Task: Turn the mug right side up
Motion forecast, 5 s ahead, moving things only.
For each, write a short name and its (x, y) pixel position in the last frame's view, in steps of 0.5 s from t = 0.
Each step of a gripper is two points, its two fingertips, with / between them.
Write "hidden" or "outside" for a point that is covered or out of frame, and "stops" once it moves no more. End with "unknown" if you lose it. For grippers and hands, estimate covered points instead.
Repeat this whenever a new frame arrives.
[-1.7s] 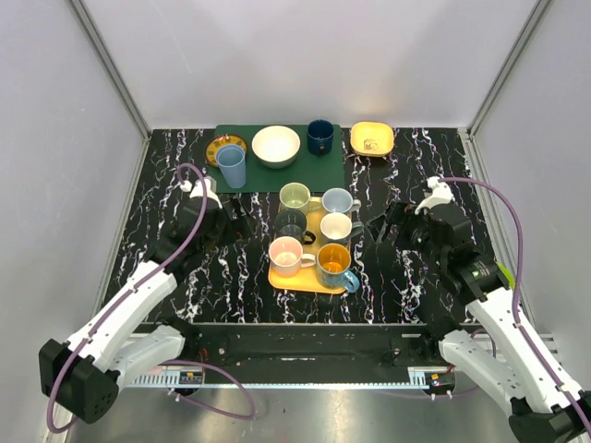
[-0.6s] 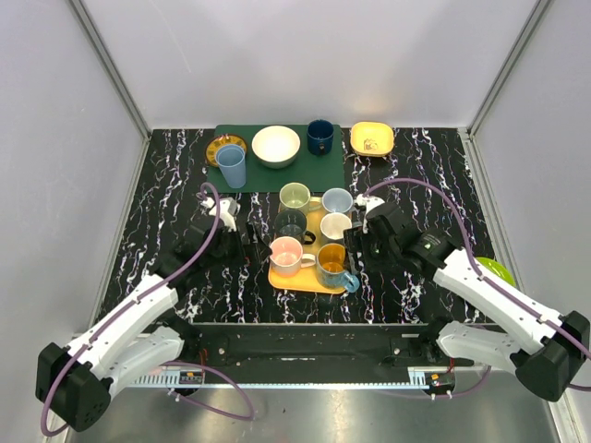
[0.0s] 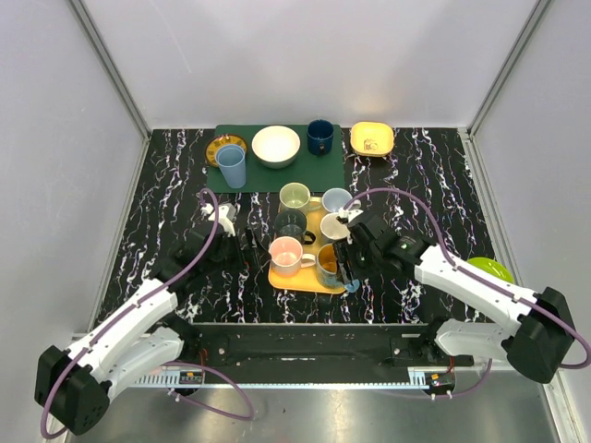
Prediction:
blue butterfly mug: (335, 267) (335, 264) (334, 260) (337, 261) (343, 266) (331, 252) (293, 213) (263, 197) (261, 199) (267, 198) (267, 199)
robot's left gripper: (245, 258)/(271, 256) (244, 259)/(270, 257) (244, 260)/(270, 258) (243, 261)/(269, 259) (242, 260)/(268, 258) (240, 252)/(263, 249) (261, 235)/(267, 237) (275, 231)/(277, 239) (278, 222)/(277, 230) (281, 216)/(279, 222) (292, 211)/(291, 215)
robot's right gripper: (337, 278)/(355, 272) (337, 277)/(347, 274) (339, 276)/(348, 273) (341, 274)/(348, 272) (353, 280)/(360, 278) (340, 261)/(347, 259) (300, 227)/(304, 226) (272, 210)/(276, 209) (270, 214)/(272, 214) (282, 218)/(284, 217) (287, 221)/(288, 220)

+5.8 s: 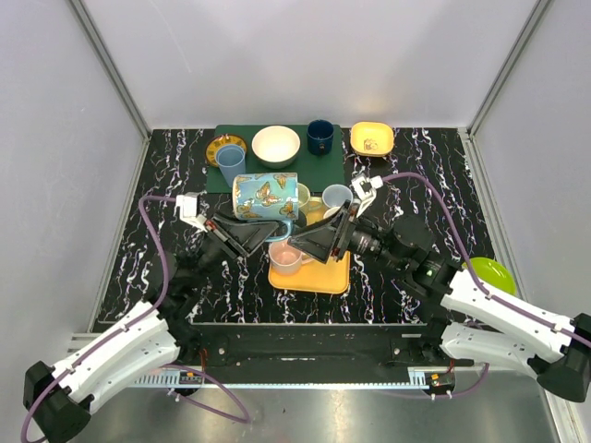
blue butterfly mug: (266, 201) (244, 191) hidden hidden (176, 184) stops
robot's left gripper: (277, 220)/(277, 222) (254, 209)/(258, 208) (191, 205)/(197, 203) (174, 210)/(179, 207) (179, 194)/(184, 192) (182, 198)/(187, 196) (166, 196)/(184, 184) (215, 219)/(243, 205) (228, 246)/(253, 237) (226, 251)/(251, 243) (226, 251)/(251, 244)
robot's right gripper: (289, 240)/(296, 233) (318, 226)/(333, 220) (345, 231)/(362, 225) (343, 232)/(362, 226) (339, 229)/(361, 222) (336, 229)/(358, 222) (335, 224)/(364, 217) (323, 225)/(349, 218) (309, 267)/(325, 253) (305, 266)/(318, 251) (303, 263)/(315, 249)

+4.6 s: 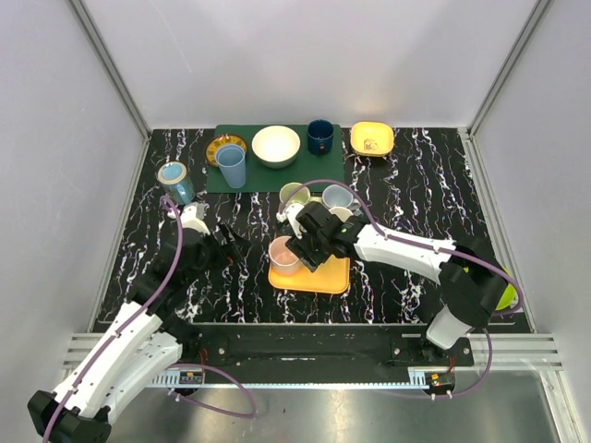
pink mug: (288, 257) (287, 256) (286, 257) (288, 256) (293, 248) (303, 201) (289, 184) (279, 185) (280, 181) (289, 181) (280, 182)
robot's left gripper: (226, 251)/(251, 243) (226, 252)/(251, 244) (226, 255)/(252, 248) (227, 257)/(252, 249) (223, 253)/(247, 245) (217, 232)/(236, 227) (269, 225)/(270, 227) (290, 215)/(286, 226) (294, 204)/(293, 209) (299, 201)/(298, 203) (301, 207)/(301, 207)
robot's right gripper: (305, 264)/(318, 248) (302, 263)/(312, 250) (299, 268)/(308, 256) (302, 267)/(305, 264) (306, 265)/(308, 262) (309, 233)/(312, 231) (302, 208)/(303, 207) (295, 208)/(295, 208) (297, 205)/(297, 204) (302, 210)/(302, 209) (305, 217)/(306, 214)

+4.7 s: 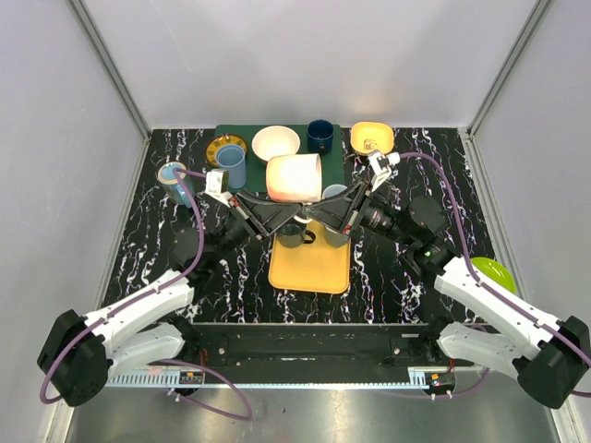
pink mug: (294, 181) (268, 182) (217, 195) (172, 212) (155, 223) (153, 217) hidden (153, 217) stops
robot's left gripper: (300, 203)/(299, 203) (283, 203)/(283, 204) (221, 209)/(225, 208) (166, 233)/(169, 231) (165, 241)/(168, 239) (159, 230)/(164, 226) (151, 231)/(168, 216) (229, 241)/(251, 234) (236, 264)/(256, 257) (234, 267)/(254, 261) (234, 268)/(255, 262)
robot's right gripper: (303, 210)/(304, 209) (304, 234)/(310, 224) (327, 229)/(344, 221) (334, 230)/(356, 223) (335, 229)/(356, 223) (337, 227)/(360, 220) (336, 224)/(361, 220) (327, 227)/(352, 221) (296, 246)/(313, 234) (300, 239)/(313, 228) (300, 238)/(313, 227)

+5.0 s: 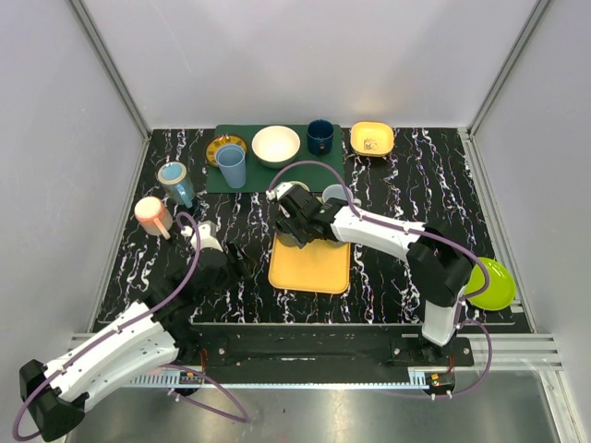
dark grey mug: (293, 228) (292, 230) (292, 230) (294, 233) (294, 224) (284, 202) (271, 198) (273, 198) (279, 197) (288, 192) (268, 198)
robot's left gripper: (234, 268)/(255, 262) (235, 270)/(255, 264) (236, 270)/(256, 265) (236, 271)/(255, 265) (228, 263)/(247, 255) (252, 242)/(263, 244) (281, 232)/(283, 241) (291, 221)/(289, 225) (293, 219)/(290, 221) (301, 216)/(300, 216) (283, 221)/(283, 222)
robot's right gripper: (299, 239)/(312, 228) (295, 244)/(306, 237) (299, 244)/(303, 241) (302, 243)/(304, 242) (306, 239)/(308, 238) (298, 215)/(299, 215) (288, 217)/(289, 217) (291, 220)/(291, 220) (298, 223)/(298, 222) (303, 219)/(304, 218) (303, 238)/(313, 228)

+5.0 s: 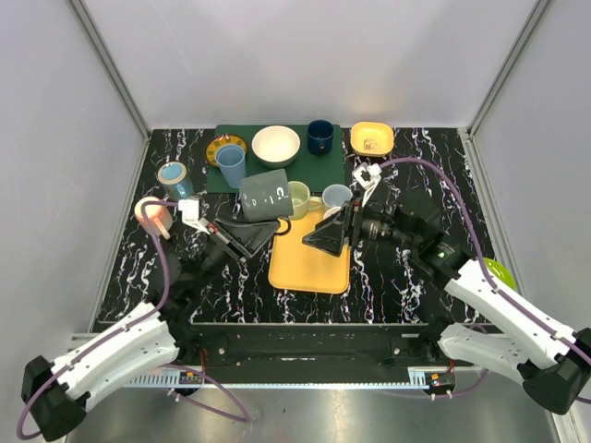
dark grey mug: (267, 198) (214, 216) (193, 233) (190, 223) stops
robot's left gripper: (278, 221)/(278, 222) (216, 237)/(219, 236) (198, 247)/(200, 245) (198, 236)/(201, 234) (188, 240)/(208, 226) (236, 251)/(259, 244) (244, 258)/(266, 253) (248, 260)/(271, 255) (255, 265)/(278, 261) (259, 263)/(282, 260) (259, 260)/(282, 257)
robot's right gripper: (304, 238)/(315, 227) (320, 232)/(342, 225) (322, 233)/(345, 228) (323, 233)/(346, 228) (335, 228)/(363, 225) (361, 202)/(379, 204) (361, 199)/(368, 201) (356, 209)/(363, 210) (357, 220)/(364, 222) (357, 222)/(375, 225) (347, 241)/(364, 237)

